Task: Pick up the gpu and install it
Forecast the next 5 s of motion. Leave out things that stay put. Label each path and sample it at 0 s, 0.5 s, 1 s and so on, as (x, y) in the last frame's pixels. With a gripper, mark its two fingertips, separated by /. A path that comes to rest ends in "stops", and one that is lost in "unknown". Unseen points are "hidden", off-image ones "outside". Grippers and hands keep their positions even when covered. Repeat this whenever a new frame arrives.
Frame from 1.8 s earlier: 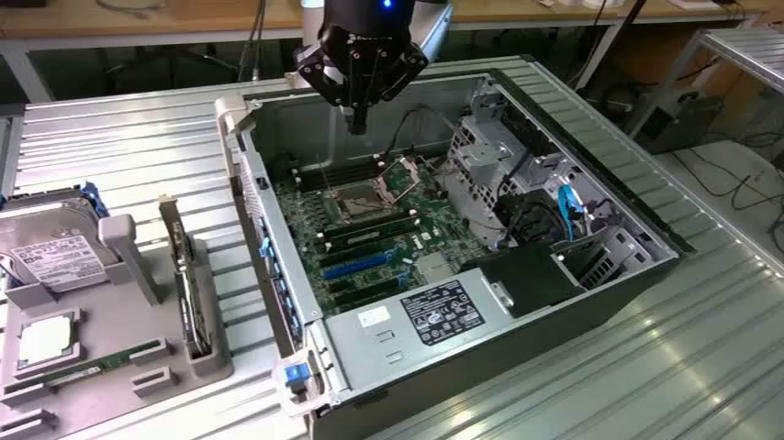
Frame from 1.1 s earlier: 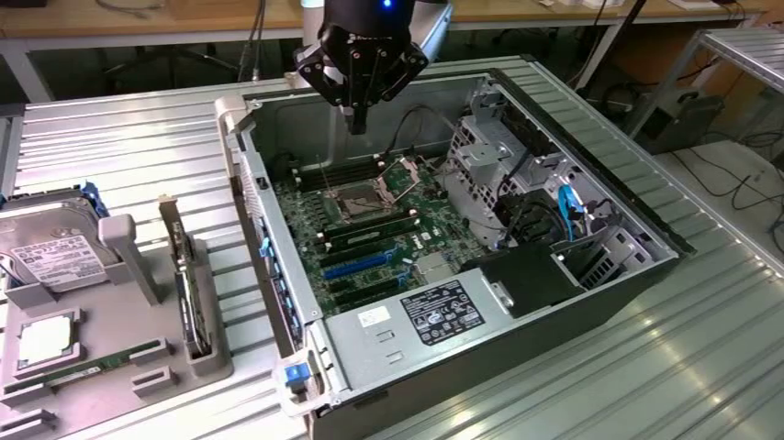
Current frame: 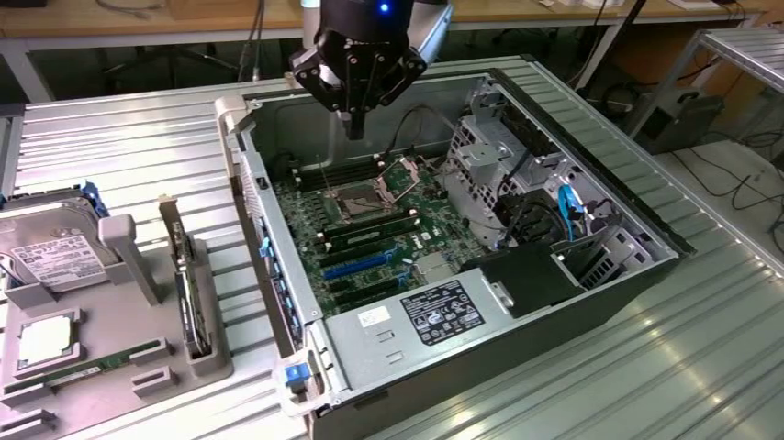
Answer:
gripper: (355, 134)/(355, 134) (348, 143)/(348, 143) (336, 151)/(335, 151) (321, 159)/(321, 159) (303, 167)/(303, 167) (273, 176)/(273, 176) (248, 183)/(247, 183) (222, 192)/(221, 192) (185, 206)/(185, 206) (163, 218)/(163, 218) (163, 218)/(162, 218)

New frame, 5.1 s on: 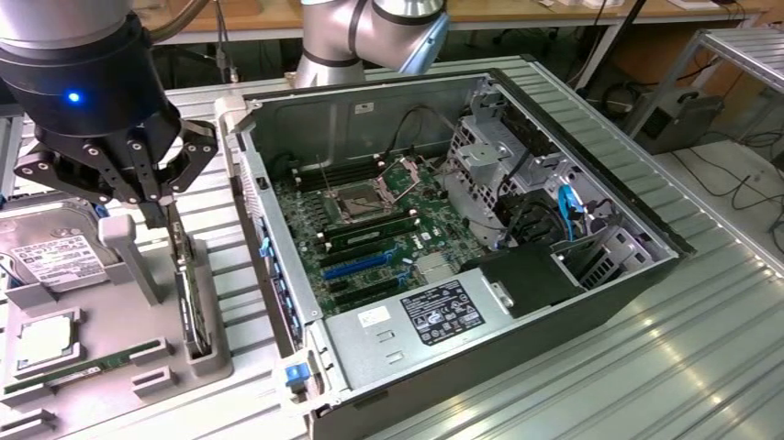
gripper: (163, 218)/(162, 218) (163, 218)/(162, 218) (164, 218)/(162, 218) (179, 217)/(147, 223) (184, 224)/(144, 231) (186, 232)/(147, 239) (189, 243)/(151, 250) (191, 251)/(153, 258) (191, 257)/(155, 264) (192, 263)/(157, 269) (195, 269)/(160, 276)

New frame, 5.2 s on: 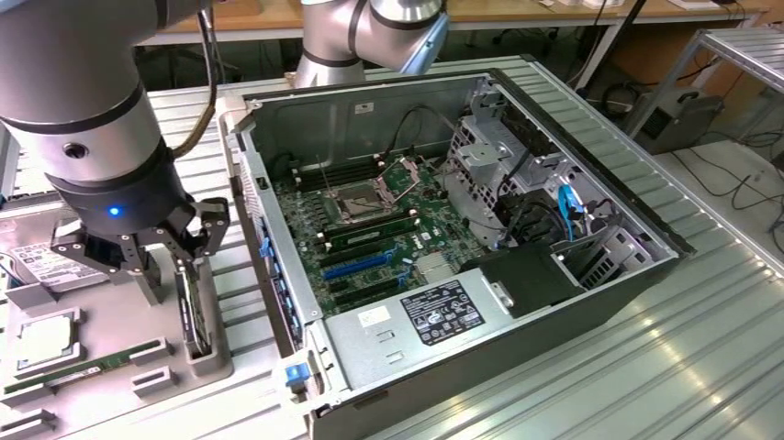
gripper: (195, 272)/(161, 278) (197, 277)/(163, 284) (199, 282)/(166, 288) stops

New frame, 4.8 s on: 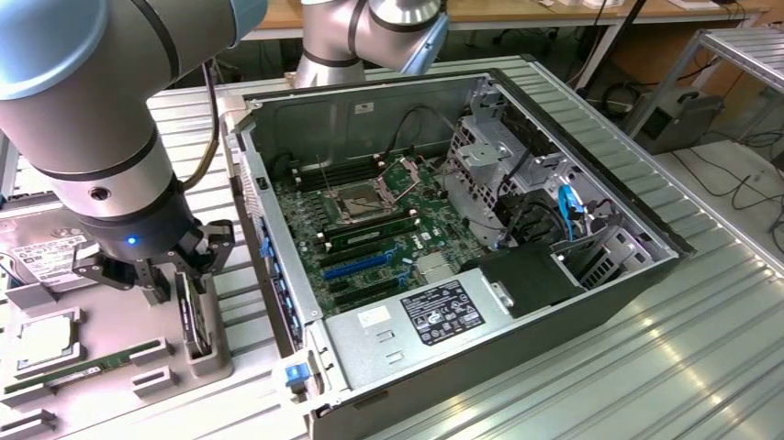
graphics card: (187, 286) (187, 287) (185, 288) (184, 288) (183, 288) (183, 288) (182, 287) (181, 285) (177, 277) (173, 270) (169, 263)
gripper: (202, 286)/(170, 293) (199, 287)/(175, 292) (195, 288)/(178, 291) (194, 287)/(177, 291) (194, 285)/(177, 289) (193, 285)/(177, 289) (193, 285)/(177, 289) (192, 282)/(176, 286) (191, 279)/(175, 284) (188, 271)/(171, 276) (180, 252)/(161, 257)

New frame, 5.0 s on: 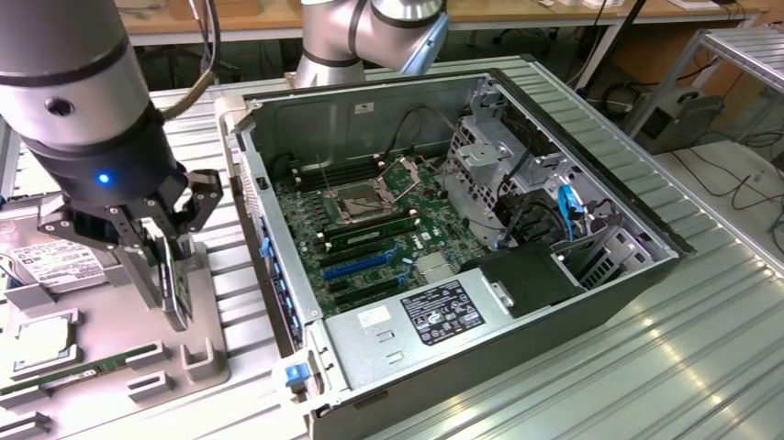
graphics card: (169, 263) (162, 251) (154, 238) (163, 219) (172, 201) (202, 192) (238, 186) (273, 180) (302, 178) (327, 177) (352, 177)
gripper: (180, 252)/(161, 257) (174, 238)/(155, 243) (168, 224)/(147, 228) (164, 208)/(142, 213) (174, 187)/(151, 192) (215, 169)/(193, 173) (248, 161)/(226, 165) (275, 156)/(255, 159) (301, 152)/(282, 155) (327, 149)/(309, 152) (350, 152)/(333, 155)

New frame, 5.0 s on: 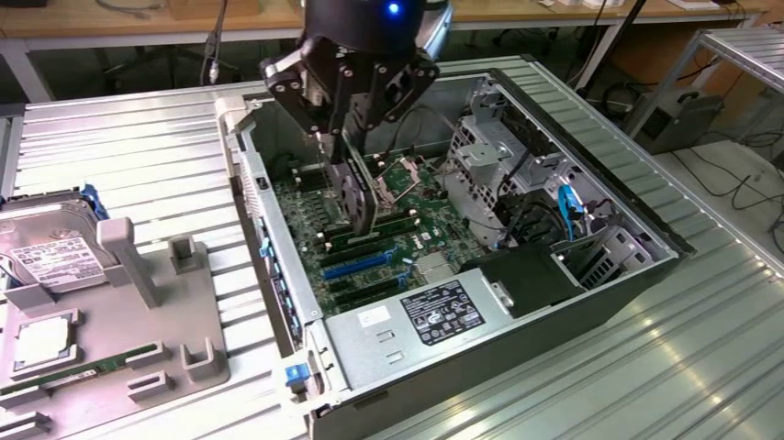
graphics card: (352, 177) (373, 176) (391, 175) (405, 173) (414, 171) stops
gripper: (350, 152)/(333, 155) (372, 154)/(356, 157) (391, 154)/(376, 156) (409, 154)/(395, 157) (421, 158)/(407, 160) stops

